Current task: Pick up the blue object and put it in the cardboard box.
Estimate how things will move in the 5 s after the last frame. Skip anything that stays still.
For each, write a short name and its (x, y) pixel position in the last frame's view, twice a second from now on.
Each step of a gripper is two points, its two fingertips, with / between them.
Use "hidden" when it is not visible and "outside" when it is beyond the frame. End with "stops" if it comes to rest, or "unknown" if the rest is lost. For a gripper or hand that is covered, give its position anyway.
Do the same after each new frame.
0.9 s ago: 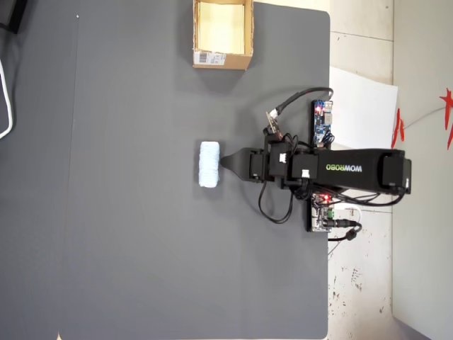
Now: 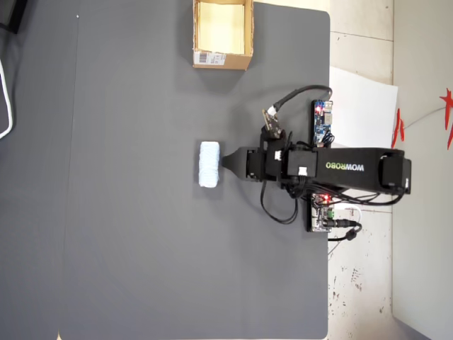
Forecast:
light blue yarn spool: (209, 164) (209, 164) (209, 164) (208, 161) (205, 143) (210, 79) (222, 26) (224, 11) (225, 21) (224, 30) (224, 30)
black robot gripper: (222, 161)/(225, 162) (213, 160)/(227, 162) (204, 159)/(226, 161) (196, 154)/(219, 157) (193, 136)/(211, 141) (205, 64)/(213, 83) (222, 8)/(224, 35) (224, 4)/(227, 31) (207, 40)/(211, 63) (205, 124)/(208, 129) (217, 154)/(220, 155)

